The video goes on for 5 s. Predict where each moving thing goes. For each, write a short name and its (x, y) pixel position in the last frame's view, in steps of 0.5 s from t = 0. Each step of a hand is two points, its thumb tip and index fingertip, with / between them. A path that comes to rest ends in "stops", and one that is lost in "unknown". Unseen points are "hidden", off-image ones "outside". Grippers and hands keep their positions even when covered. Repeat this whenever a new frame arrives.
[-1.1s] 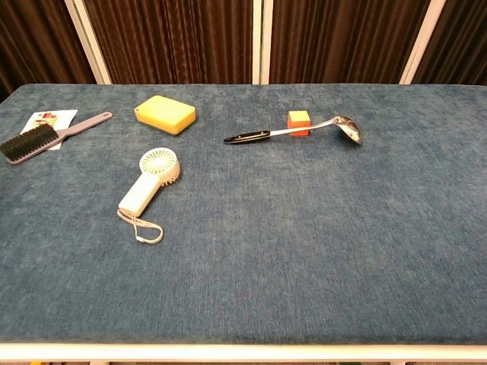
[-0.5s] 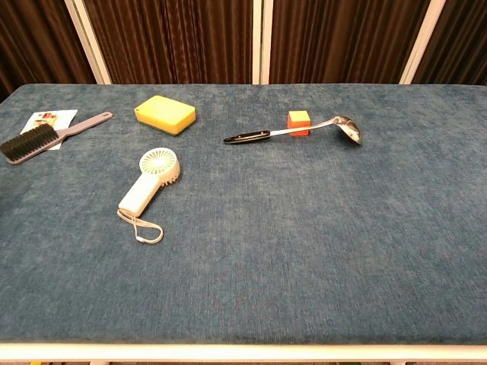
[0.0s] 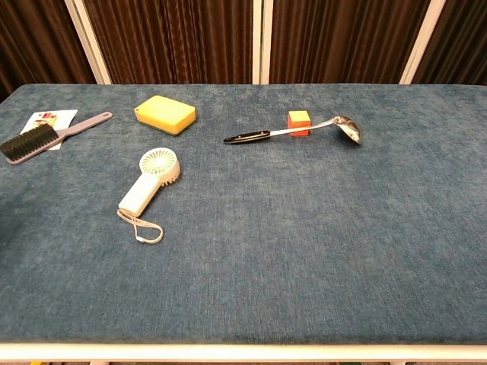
five-fingered robot hand: outside (55, 213)/(97, 173) (98, 214)/(138, 179) (108, 209)/(144, 175) (112, 209)/(147, 177) (112, 207)/(147, 175) (111, 211)/(146, 179) (110, 206)/(145, 174) (111, 208)/(145, 176) (110, 210)/(144, 178) (59, 153)/(92, 107)

